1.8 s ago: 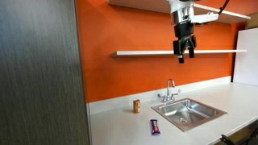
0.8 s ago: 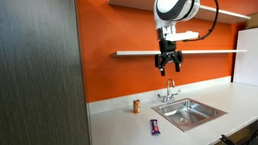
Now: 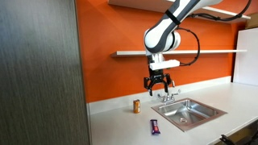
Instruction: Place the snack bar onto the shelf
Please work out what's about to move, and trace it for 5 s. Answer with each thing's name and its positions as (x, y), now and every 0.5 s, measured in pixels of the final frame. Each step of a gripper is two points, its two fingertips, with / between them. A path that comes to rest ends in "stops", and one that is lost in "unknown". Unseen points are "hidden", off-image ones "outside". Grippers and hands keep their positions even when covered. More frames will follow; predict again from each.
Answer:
gripper: (166, 92)/(152, 95) (165, 103)/(152, 106) (165, 112)/(152, 115) (164, 117)/(151, 120) (161, 120)/(149, 123) (160, 123)/(149, 126) (161, 124)/(149, 126) (162, 125)/(149, 126) (163, 125)/(150, 125) (158, 126)/(152, 126) (158, 126)/(152, 126)

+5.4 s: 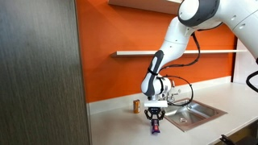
purple snack bar: (156, 126) (157, 121) (159, 113) (161, 105) (166, 91) (170, 77) (164, 64) (158, 51) (153, 43) (148, 42) (143, 44)
gripper: (158, 125)/(153, 125) (159, 121)/(154, 121) (160, 111)/(155, 112) (160, 102)/(155, 104) (165, 90)/(160, 92) (169, 74)/(164, 76) (164, 64)/(159, 65) (157, 48)/(152, 49) (153, 40)/(149, 41) (147, 40)/(143, 42) (142, 43)/(138, 44)

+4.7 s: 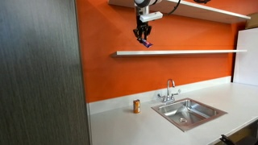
purple snack bar: (146, 43) (141, 45) (139, 47) (139, 48) stops
gripper: (145, 41)/(141, 43) (141, 43)/(137, 45) (139, 46)/(135, 47) (138, 47)/(134, 49) (139, 47)/(134, 50) (141, 45)/(132, 48) (143, 42)/(134, 45) (146, 40)/(137, 43) (153, 41)/(142, 45) (163, 52)/(152, 57) (172, 67)/(161, 73)

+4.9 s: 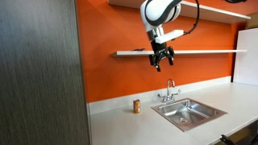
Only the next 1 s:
gripper: (171, 65)/(160, 71) (174, 74)/(163, 79) (177, 76)/(166, 82)

